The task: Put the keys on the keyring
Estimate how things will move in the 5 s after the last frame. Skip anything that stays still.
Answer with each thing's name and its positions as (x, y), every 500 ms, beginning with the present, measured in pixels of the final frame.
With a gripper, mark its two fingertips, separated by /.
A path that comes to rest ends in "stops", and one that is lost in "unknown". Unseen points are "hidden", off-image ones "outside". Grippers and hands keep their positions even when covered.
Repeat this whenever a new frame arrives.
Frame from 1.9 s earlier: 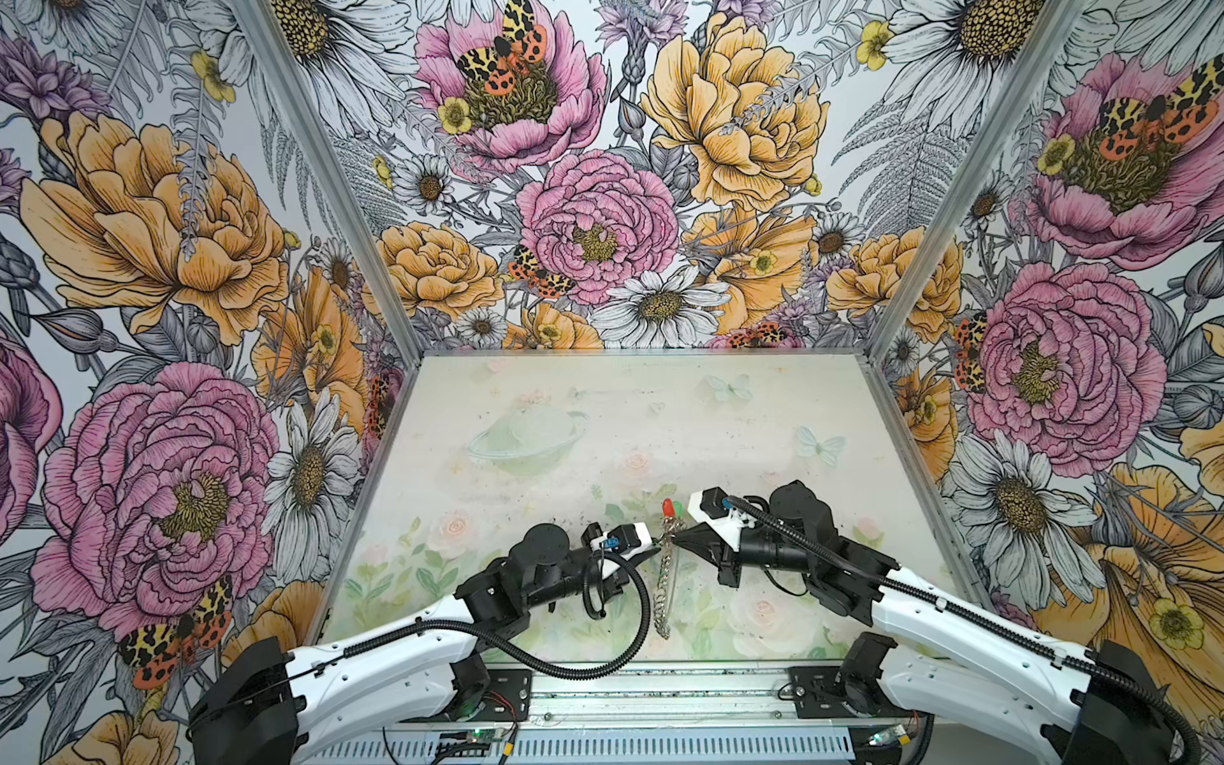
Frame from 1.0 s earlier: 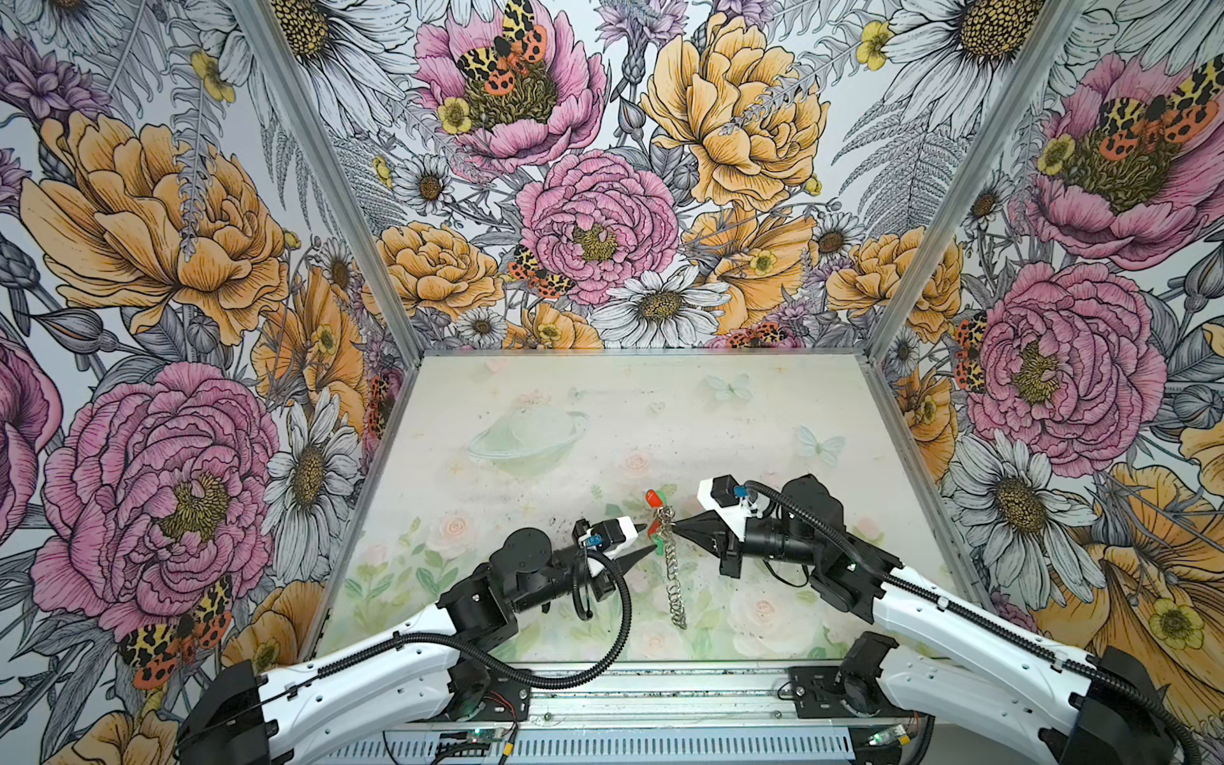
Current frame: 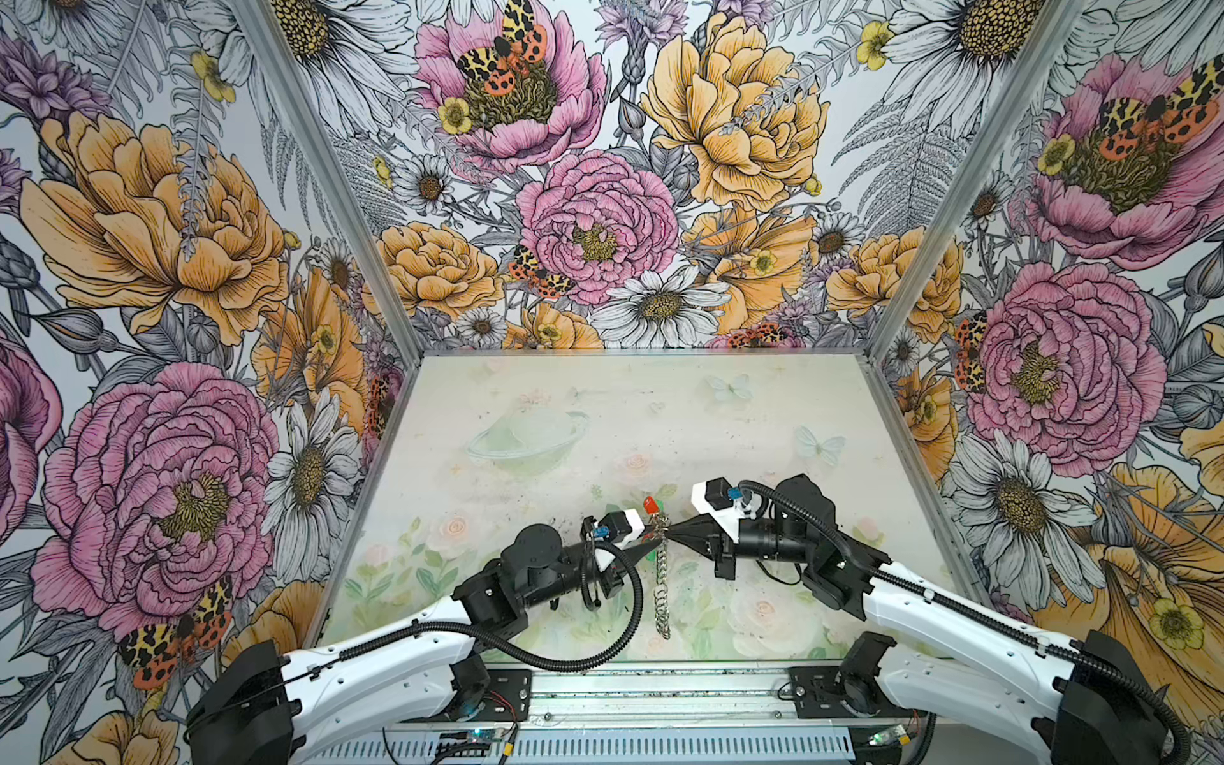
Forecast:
large metal keyring plate: (662, 576) (660, 576) (652, 581) (640, 584) (635, 585) (639, 583) (645, 580) (649, 576) (652, 573) (649, 570) (657, 564)

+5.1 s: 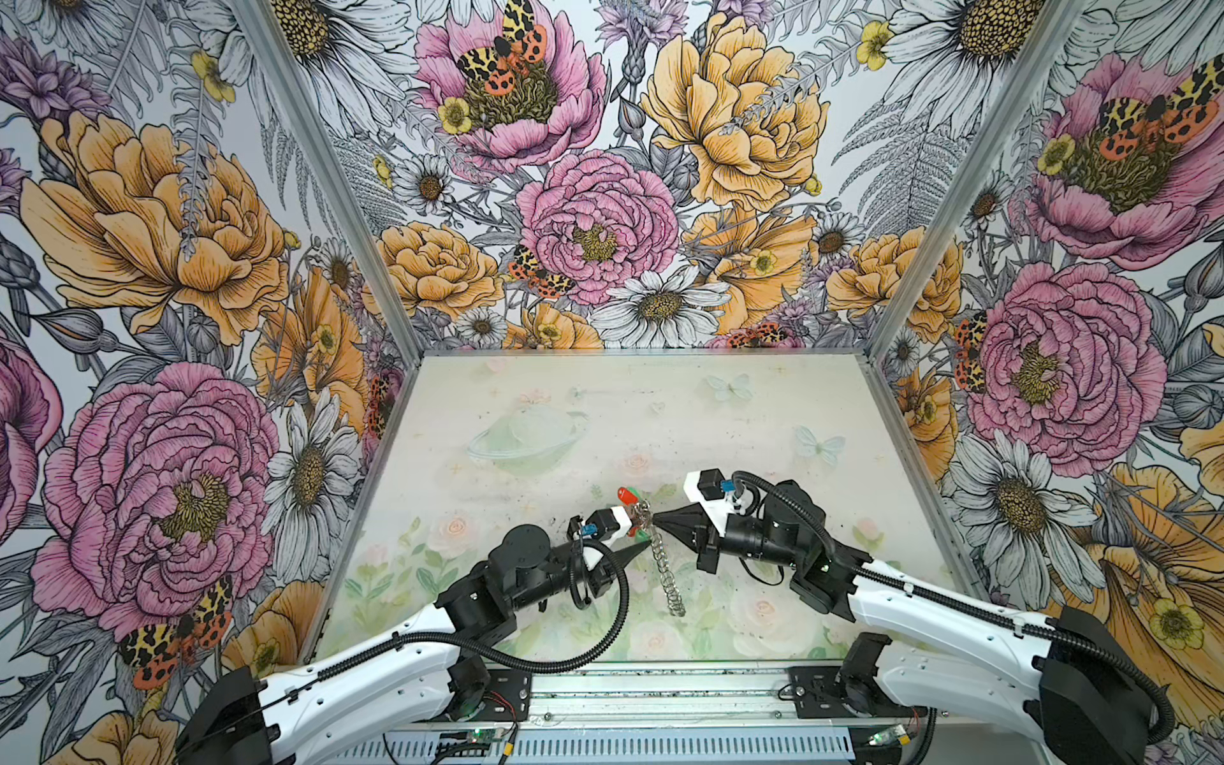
large metal keyring plate: (660, 562) (631, 569) (637, 573) (648, 576) (660, 578) (647, 581) (636, 583) (629, 583) stops
key with red tag: (629, 499) (663, 511) (654, 511) (639, 510) (630, 513) (635, 514) (639, 517) (644, 520) stops
robot's right gripper: (654, 518)/(654, 517) (652, 530)/(652, 530) (651, 532)/(651, 531) (651, 534)/(651, 533) (649, 535)/(649, 534) (655, 545)/(656, 534) (655, 539)/(658, 529) (647, 545)/(650, 538) stops

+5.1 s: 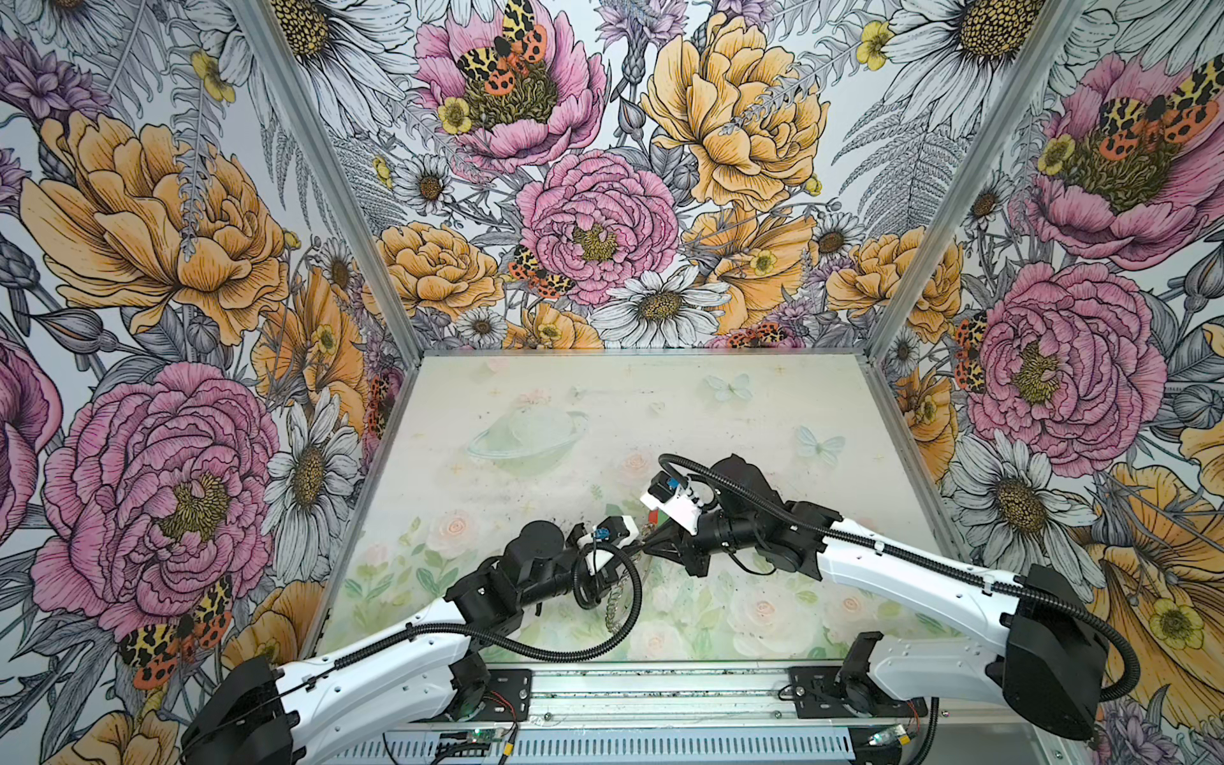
large metal keyring plate: (624, 583) (624, 583) (639, 577) (654, 569) (661, 566) (655, 572) (653, 578) (651, 578) (645, 583) (638, 589) (632, 589)
key with red tag: (652, 520) (650, 518) (652, 506) (635, 507) (623, 508) (622, 511) (621, 516) (623, 516) (631, 521) (639, 524) (644, 525)
robot's right gripper: (643, 550)/(644, 546) (646, 541)/(647, 541) (650, 530)/(650, 529) (648, 526)/(648, 525) (646, 520)/(646, 519) (647, 533)/(647, 532) (642, 537)/(642, 536) (642, 538)/(643, 537) (646, 547)/(649, 534) (650, 556)/(652, 545) (646, 553)/(647, 548)

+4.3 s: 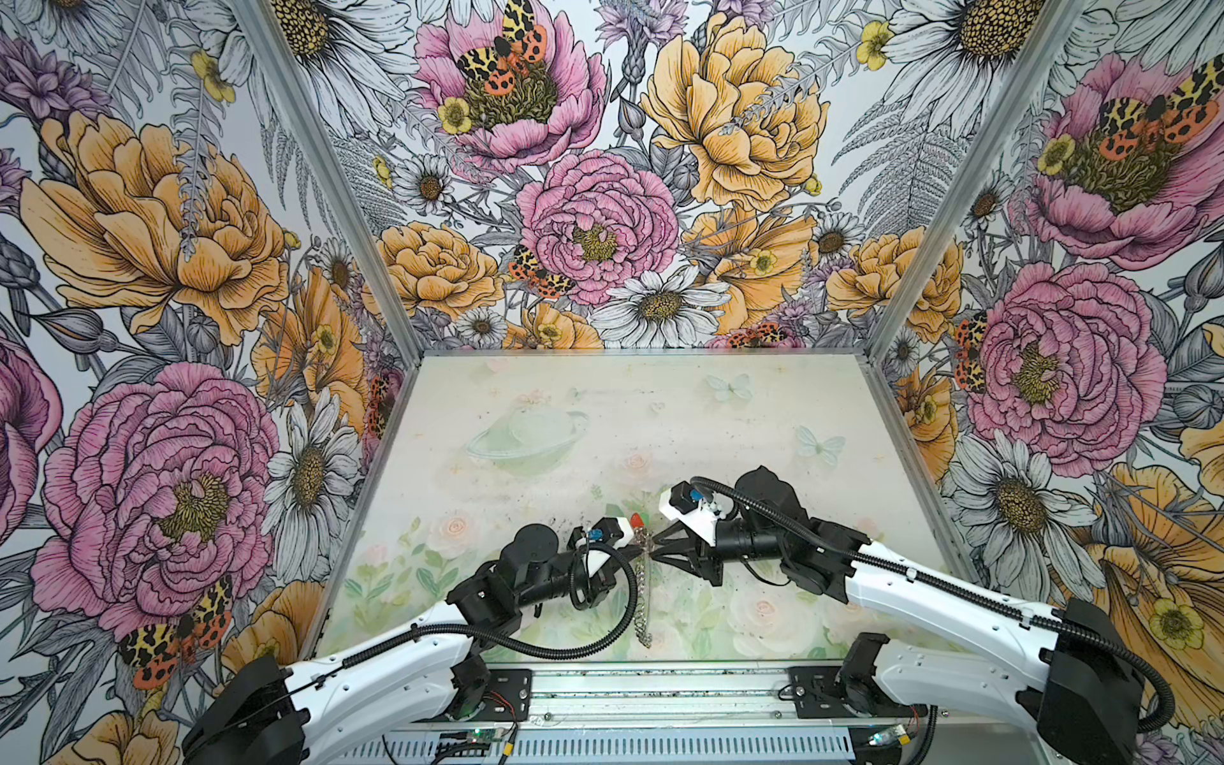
large metal keyring plate: (641, 589) (634, 589) (628, 589) (622, 589) (620, 588) (623, 585) (643, 576) (665, 576) (662, 573) (647, 577) (637, 572)

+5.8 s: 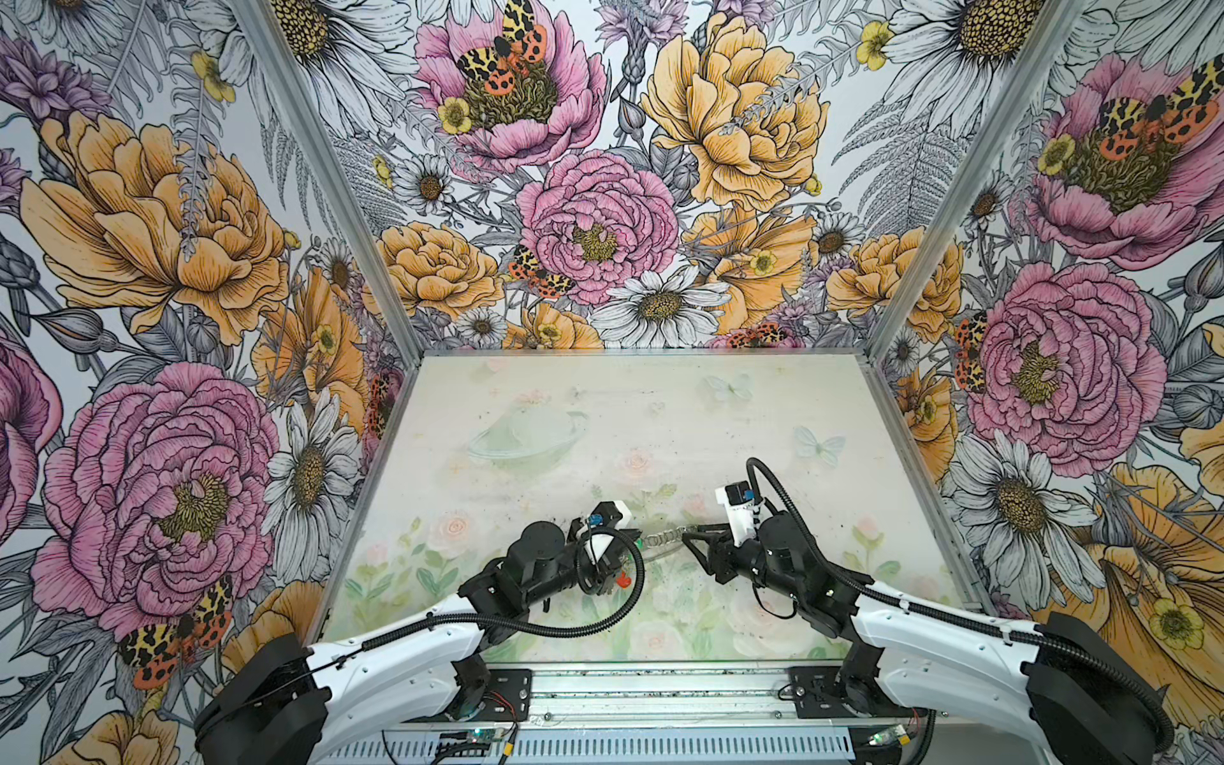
large metal keyring plate: (656, 545) (651, 539) (645, 550) (628, 567) (623, 566) (617, 564) (614, 562) (614, 560) (615, 560) (616, 560) (623, 550)
robot's left gripper: (638, 533)/(638, 533) (627, 528)/(627, 529) (623, 536)/(624, 536) (597, 543)/(597, 543) (582, 556)/(582, 556) (585, 544)/(586, 544) (586, 538)/(586, 538) (582, 539)/(583, 539) (580, 551)/(581, 551) (579, 555)/(580, 555) (573, 560)/(579, 559)
robot's right gripper: (683, 537)/(697, 531) (679, 530)/(697, 519) (670, 527)/(683, 520) (649, 560)/(666, 556) (647, 565)/(661, 571) (646, 567)/(657, 575) (642, 565)/(648, 575) (638, 575)/(644, 586) (643, 563)/(647, 569) (646, 561)/(646, 562) (653, 557)/(654, 558)

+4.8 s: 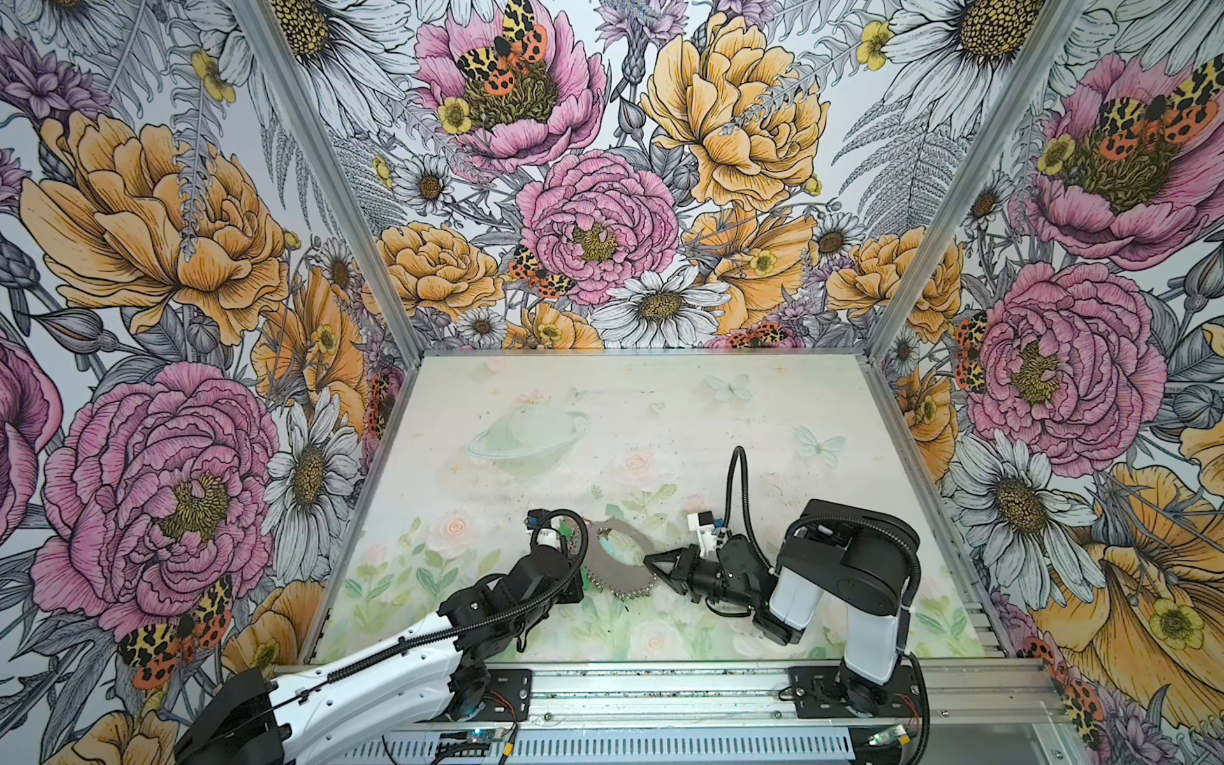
large metal keyring plate: (618, 558) (633, 534) (675, 524) (681, 513) (669, 481) (681, 486) (708, 499) (742, 516) stops
key with red tag: hidden (579, 547) (654, 553) (656, 545) (642, 494) (638, 480) (660, 474) (696, 472) stops
key with green tag: (585, 579) (589, 572) (667, 572) (667, 560) (647, 518) (656, 518) (673, 521) (692, 524) stops
key with yellow tag: hidden (602, 568) (641, 537) (645, 535) hidden (639, 499) (657, 499) (687, 499) stops
robot's left gripper: (578, 559)/(579, 559) (537, 524)/(554, 519) (500, 493)/(523, 487) (503, 493)/(530, 489) (500, 493)/(528, 489) (496, 493)/(525, 489) (498, 494)/(528, 489) (495, 492)/(526, 486) (462, 455)/(513, 443) (458, 462)/(506, 458) (454, 443)/(501, 437)
robot's right gripper: (647, 559)/(647, 559) (663, 525)/(663, 526) (694, 512)/(695, 511) (700, 498)/(700, 498) (670, 464)/(671, 464) (671, 464)/(671, 464) (748, 495)/(748, 496) (790, 488)/(813, 505) (812, 439)/(858, 451) (800, 451)/(845, 454) (797, 440)/(844, 444)

